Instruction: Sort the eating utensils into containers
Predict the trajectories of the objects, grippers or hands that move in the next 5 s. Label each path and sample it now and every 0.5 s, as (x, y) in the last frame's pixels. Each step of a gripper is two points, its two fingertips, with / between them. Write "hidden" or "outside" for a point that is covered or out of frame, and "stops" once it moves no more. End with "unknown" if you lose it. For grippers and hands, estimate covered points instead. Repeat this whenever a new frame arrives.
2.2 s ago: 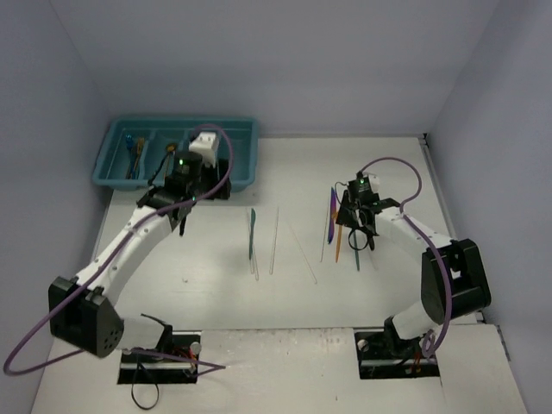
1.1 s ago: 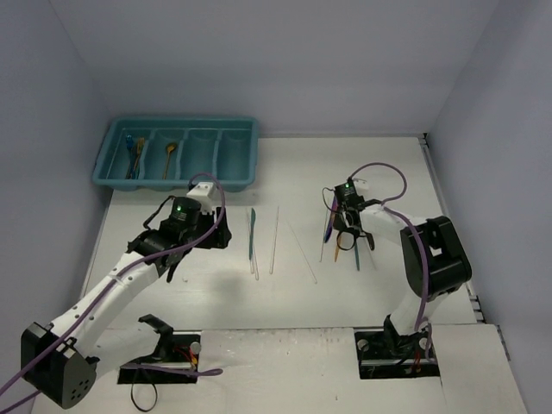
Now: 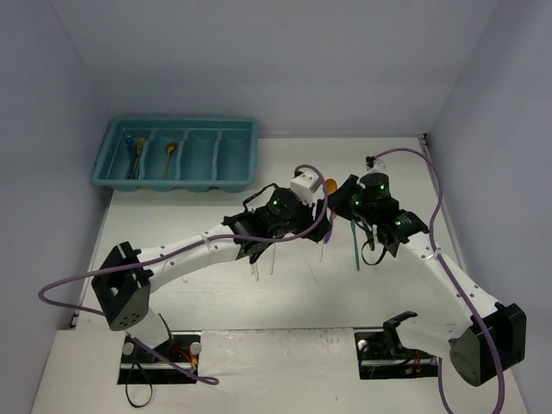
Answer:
orange plastic spoon: (327, 210) (324, 209) (255, 180) (210, 167) (172, 155) (174, 155) (174, 155) (174, 155) (174, 155) (174, 155) hidden
teal plastic knife: hidden (252, 233) (252, 233) (252, 233) (252, 233) (252, 233) (252, 233) (252, 233) (254, 233) (255, 222) hidden
robot's left gripper: (313, 218)/(330, 225) (319, 223)/(322, 224) (252, 195)/(255, 195) (170, 146)/(173, 146) (154, 159)/(169, 158) (219, 194)/(237, 196) (245, 236)/(262, 239) (245, 243)/(258, 246) (250, 243)/(254, 244) (251, 238)/(254, 239) (211, 170)/(215, 170)
robot's right gripper: (324, 199)/(326, 200) (321, 197)/(328, 200) (329, 199)/(350, 209) (336, 204)/(357, 213) (337, 209)/(359, 217) (337, 216)/(360, 222) (339, 224)/(362, 231) stops

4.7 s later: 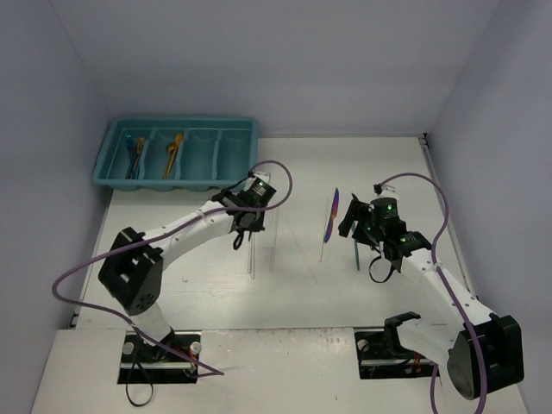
teal plastic knife: (255, 213) hidden (206, 160) stops
teal plastic knife: (355, 242) (355, 242) (355, 242) (355, 242) (354, 240) (350, 234) (340, 212) (337, 204) (329, 200) (281, 185) hidden
robot's left gripper: (249, 223)/(253, 224) (199, 159)/(202, 159) (191, 160)/(203, 160) (200, 158)/(218, 158) (222, 218)/(239, 220) (246, 228)/(264, 231) (298, 222)/(315, 228) (322, 223)/(339, 229) (330, 228)/(333, 229) (279, 209)/(282, 209) (202, 153)/(205, 153)
robot's right gripper: (340, 226)/(363, 233) (342, 227)/(364, 233) (345, 227)/(367, 233) (348, 241)/(361, 244) (351, 243)/(358, 245) (350, 236)/(352, 237) (339, 205)/(341, 206) (336, 206)/(338, 206) (334, 205)/(336, 206) (337, 203)/(352, 209) (346, 208)/(361, 214)

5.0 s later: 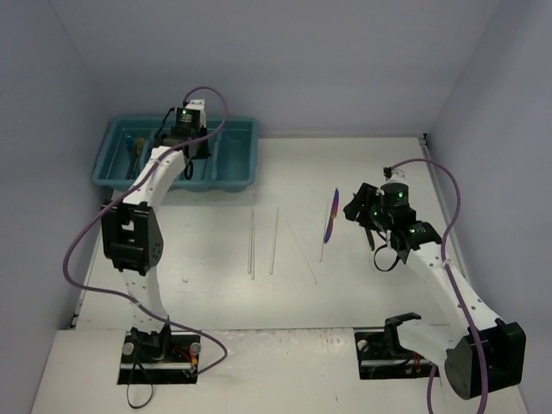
black knife: (365, 222) (365, 222) (365, 222) (365, 222) (365, 221) (366, 220) (368, 219) (374, 221) (379, 220) stops
robot's left gripper: (202, 153)/(205, 153) (191, 165)/(196, 165) (183, 153)/(199, 153) (181, 178)/(200, 178) (181, 210)/(200, 211) (181, 210)/(200, 211) (182, 211)/(201, 212) (185, 211)/(203, 213) (221, 211)/(238, 215) (242, 215)/(259, 220) (233, 215)/(250, 223)
robot's right gripper: (346, 208)/(361, 214) (351, 212)/(367, 217) (354, 214)/(370, 220) (361, 218)/(368, 220) (372, 223)/(380, 225) (366, 226)/(376, 229) (365, 220)/(372, 222) (371, 218)/(375, 220) (378, 208)/(380, 209) (372, 215)/(387, 220) (377, 227)/(391, 232)

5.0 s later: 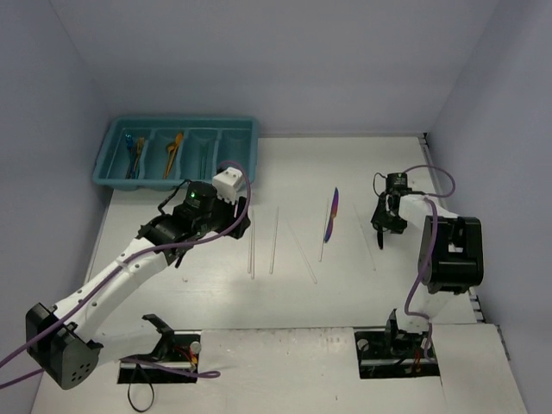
black knife: (379, 220) (381, 218) (379, 208) (379, 207) (379, 208) (369, 209) (355, 196) (346, 184) (340, 184) (334, 181) (298, 189)
robot's left gripper: (233, 215)/(249, 222) (227, 213)/(244, 221) (225, 213)/(242, 221) (225, 214)/(242, 222) (226, 215)/(243, 223) (252, 220)/(267, 225) (292, 224)/(306, 229) (321, 212)/(335, 216) (332, 212)/(344, 215) (333, 211)/(336, 212) (281, 205)/(284, 206)
robot's right gripper: (378, 227)/(390, 232) (377, 219)/(382, 221) (375, 208)/(380, 212) (375, 210)/(381, 213) (376, 211)/(379, 213) (369, 213)/(372, 215) (359, 201)/(362, 203) (343, 184)/(346, 186) (336, 187)/(339, 188) (334, 187)/(337, 188) (334, 180)/(349, 187)

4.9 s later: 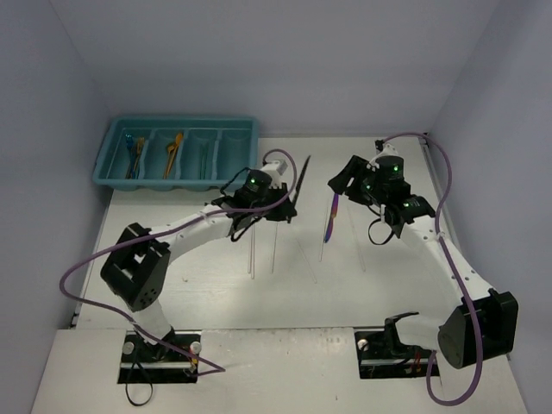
black knife: (298, 189) hidden (199, 160) stops
iridescent purple knife: (332, 216) (332, 216) (332, 216) (332, 216) (332, 216) (332, 215) (333, 214) (334, 213) (326, 202) (316, 186) (314, 182)
robot's left gripper: (293, 212)/(296, 212) (207, 160)/(210, 160) (190, 167)/(201, 169) (176, 139)/(201, 141) (162, 192)/(193, 194) (161, 212)/(191, 214) (162, 211)/(192, 213) (184, 214)/(212, 216) (254, 216)/(278, 221) (296, 211)/(319, 217) (304, 212)/(315, 215)
robot's right gripper: (331, 182)/(345, 188) (350, 188)/(365, 195) (349, 192)/(365, 198) (334, 208)/(350, 214) (331, 217)/(344, 220) (332, 218)/(340, 220) (330, 218)/(336, 219) (333, 217)/(336, 218) (329, 195)/(333, 196) (313, 191)/(316, 192) (309, 187)/(313, 188)

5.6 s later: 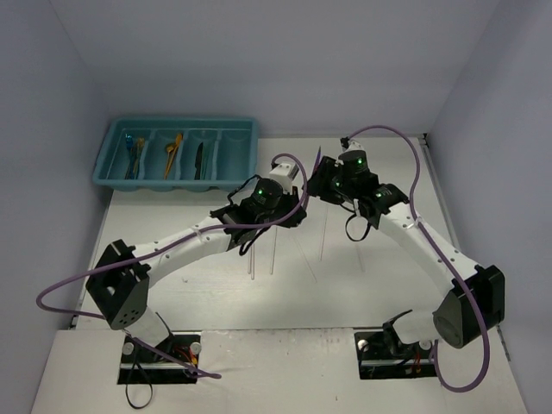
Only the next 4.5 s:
iridescent purple knife: (312, 180) hidden hidden (198, 160) stops
white chopstick: (254, 245) (254, 245) (254, 245) (254, 245) (254, 245) (254, 245) (254, 245) (254, 245) (261, 244) (267, 245)
robot's left gripper: (303, 213)/(306, 213) (240, 190)/(243, 190) (199, 160)/(202, 160) (191, 164)/(204, 165) (240, 200)/(254, 203) (241, 248)/(254, 252) (244, 250)/(254, 253) (244, 250)/(252, 252) (245, 250)/(252, 252) (242, 247)/(245, 248)
robot's right gripper: (304, 187)/(314, 191) (340, 178)/(359, 187) (354, 198)/(374, 206) (357, 202)/(377, 210) (359, 204)/(380, 212) (360, 208)/(381, 216) stops

